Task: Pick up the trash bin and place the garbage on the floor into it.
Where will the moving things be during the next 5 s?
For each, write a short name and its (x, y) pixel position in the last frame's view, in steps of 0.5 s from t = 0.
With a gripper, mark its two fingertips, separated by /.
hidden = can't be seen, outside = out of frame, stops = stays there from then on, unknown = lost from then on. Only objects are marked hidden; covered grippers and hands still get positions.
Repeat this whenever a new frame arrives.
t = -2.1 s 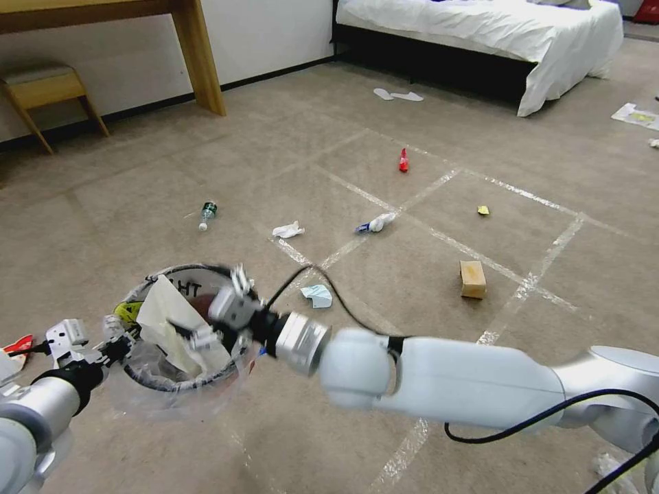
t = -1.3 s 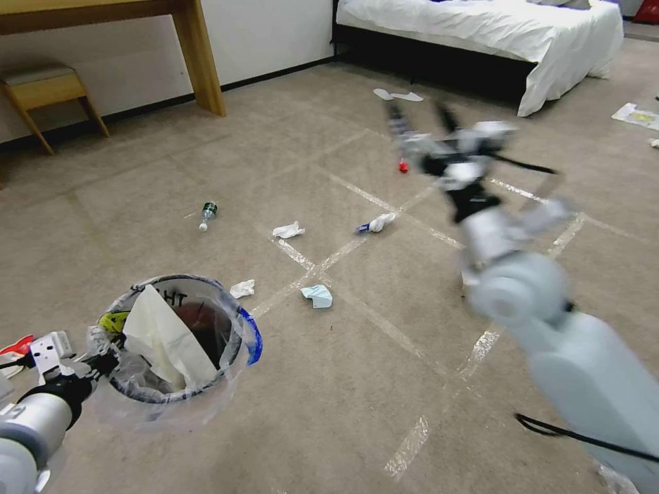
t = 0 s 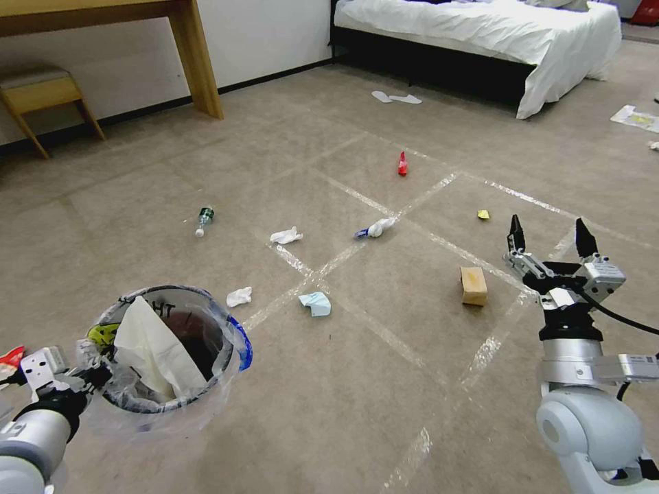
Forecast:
light blue face mask: (316, 304) (316, 325) (315, 346) (315, 359) stops
brown paper bag: (474, 286) (482, 306) (491, 326) (496, 338) stops
robot's right gripper: (582, 223)/(518, 218) (578, 222)/(514, 218) (574, 218)/(511, 215) (554, 215)/(495, 213) (423, 231)/(380, 239) (357, 324)/(323, 347) (336, 340)/(317, 375) (328, 346)/(312, 380) (325, 340)/(312, 371) (324, 354)/(317, 369) (323, 366)/(323, 366)

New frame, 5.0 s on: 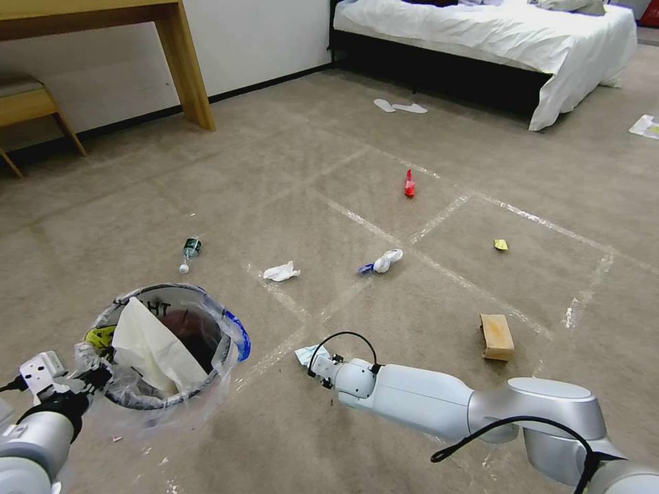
trash bin with plastic liner: (164, 353) (163, 353) (170, 354) (178, 353) (185, 351) (193, 350) (195, 349) (195, 348) (195, 349) (192, 354) (191, 355)
light blue face mask: (314, 358) (310, 355) (321, 309) (309, 279) (264, 271) (218, 263) (201, 282) (202, 319) (208, 340) (212, 351) (213, 352)
off-white paper sheet: (157, 349) (154, 349) (162, 350) (168, 349) (175, 347) (182, 345) (184, 343) (184, 343) (184, 344) (181, 348) (180, 349)
robot's left gripper: (109, 351)/(110, 351) (108, 351)/(109, 351) (113, 351)/(114, 351) (124, 351)/(125, 350) (136, 347)/(137, 347) (143, 343)/(144, 342) (144, 342)/(145, 341) (143, 340)/(144, 340) (144, 341)/(145, 340) (143, 346)/(144, 345) (139, 349)/(140, 349)
robot's right gripper: (323, 366)/(323, 366) (317, 356)/(317, 356) (338, 317)/(338, 317) (343, 224)/(343, 224) (287, 159)/(287, 159) (230, 195)/(230, 195) (207, 278)/(207, 278) (205, 300)/(205, 300) (218, 312)/(218, 312) (223, 328)/(222, 328) (219, 326)/(218, 326)

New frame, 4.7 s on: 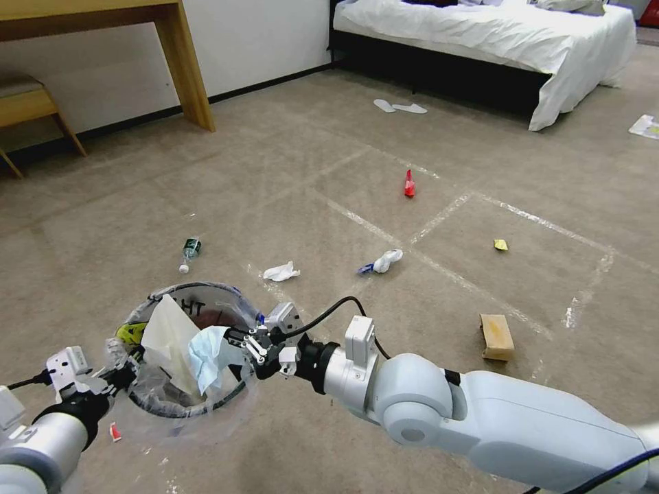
light blue face mask: (214, 356) (212, 349) (202, 348) (187, 351) (188, 355) (188, 356) (186, 355) (182, 357) (179, 357) (191, 358) (206, 367)
robot's right gripper: (221, 328)/(221, 328) (217, 325)/(217, 325) (209, 312)/(209, 313) (189, 322)/(189, 322) (181, 345)/(180, 345) (187, 343)/(187, 343) (193, 334)/(184, 346) (208, 314)/(176, 350) (217, 291)/(175, 334) (229, 295)/(190, 339) (235, 315)/(195, 357)

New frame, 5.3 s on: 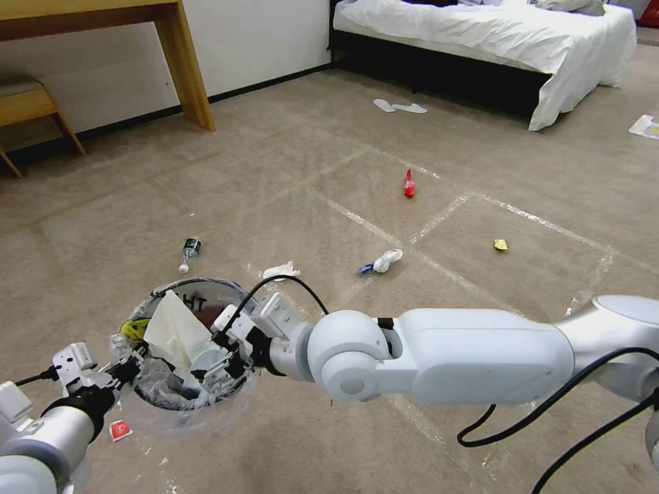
robot's left gripper: (146, 344)/(147, 344) (148, 343)/(148, 342) (147, 343)/(148, 343) (145, 346)/(146, 346) (142, 348)/(143, 348) (140, 349)/(140, 348) (139, 350)/(140, 349) stops
robot's right gripper: (233, 324)/(195, 371) (225, 327)/(190, 382) (225, 309)/(188, 363) (227, 240)/(177, 284) (235, 188)/(173, 214) (374, 106)/(328, 99) (587, 108)/(532, 98) outside/(615, 142) (608, 279)/(557, 256) (549, 340)/(508, 319) (526, 335)/(485, 326)

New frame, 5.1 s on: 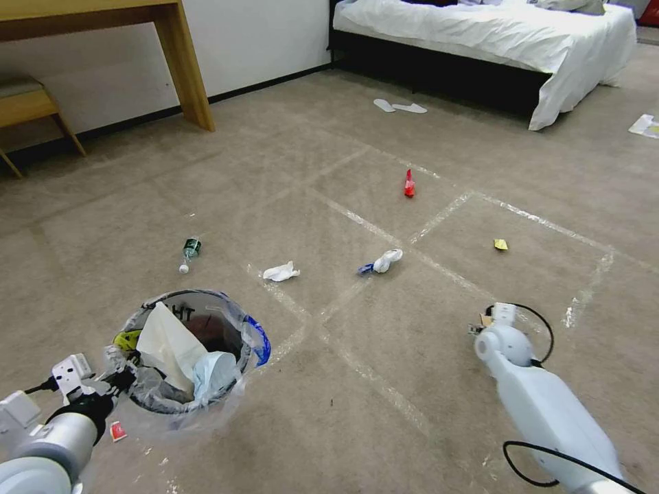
trash bin with plastic liner: (187, 358) (185, 358) (183, 359) (181, 361) (182, 362) (183, 363) (185, 363) (196, 362) (207, 362) (213, 361) (205, 356)
light blue face mask: (214, 376) (211, 376) (210, 377) (208, 378) (209, 380) (210, 381) (212, 381) (221, 380) (230, 379) (234, 379) (228, 376)
brown paper bag: (496, 338) (496, 338) (496, 338) (496, 338) (496, 338) (497, 334) (478, 317) (367, 293) (256, 270) (187, 262) (202, 300)
off-white paper sheet: (171, 348) (168, 348) (167, 349) (165, 350) (166, 352) (167, 353) (169, 353) (179, 351) (189, 349) (194, 348) (187, 344)
robot's left gripper: (137, 354)/(137, 354) (133, 355)/(134, 354) (131, 357)/(132, 356) (131, 358)/(132, 358) (131, 359)/(132, 359) (133, 361)/(134, 360) (133, 358)/(134, 358) (147, 357)/(148, 356) (160, 355)/(161, 354) (160, 351)/(160, 350) (151, 348)/(152, 347)
robot's right gripper: (518, 332)/(478, 325) (520, 331)/(481, 328) (517, 333)/(479, 330) (517, 337)/(485, 335) (506, 341)/(495, 340) (500, 344)/(500, 344) (494, 302)/(493, 301) (405, 157)/(404, 157) (249, 230)/(249, 230) (207, 272)/(207, 272) (222, 309)/(222, 309)

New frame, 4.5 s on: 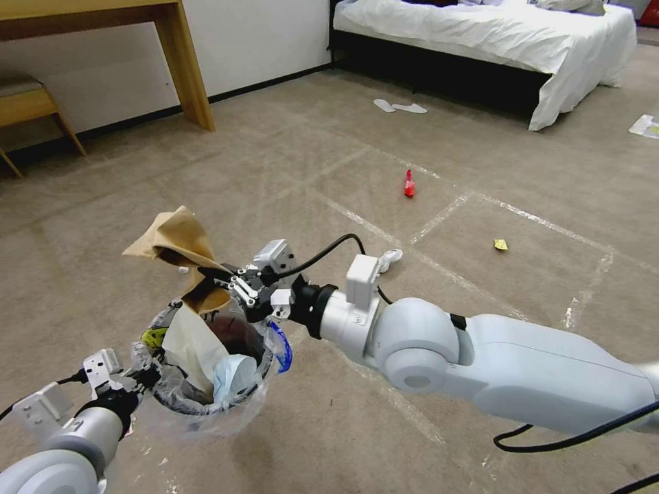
trash bin with plastic liner: (213, 361) (205, 356) (199, 352) (199, 351) (198, 349) (196, 348) (196, 348) (197, 349) (197, 350) (197, 351) (190, 350)
light blue face mask: (235, 379) (229, 376) (224, 375) (222, 375) (221, 375) (213, 369) (213, 369) (211, 370) (209, 370) (208, 370) (201, 370)
brown paper bag: (186, 259) (201, 298) (208, 324) (202, 327) (195, 330) (207, 331) (208, 336) (213, 347) (213, 347) (212, 348) (206, 348)
off-white paper sheet: (195, 348) (187, 344) (183, 342) (184, 342) (185, 343) (185, 343) (185, 342) (185, 341) (185, 342) (184, 343) (178, 343)
robot's left gripper: (160, 351)/(161, 351) (151, 348)/(152, 347) (151, 346)/(151, 345) (151, 344)/(152, 344) (151, 343)/(152, 343) (151, 344)/(151, 343) (151, 344)/(152, 343) (152, 345)/(153, 344) (155, 346)/(156, 345) (151, 346)/(152, 346) (141, 348)/(142, 347)
robot's right gripper: (207, 270)/(206, 271) (221, 308)/(221, 308) (226, 338)/(226, 338) (216, 343)/(216, 343) (209, 334)/(209, 334) (228, 327)/(228, 327) (227, 322)/(217, 334) (235, 311)/(205, 349) (239, 303)/(202, 348) (234, 242)/(182, 276) (336, 69)/(284, 61)

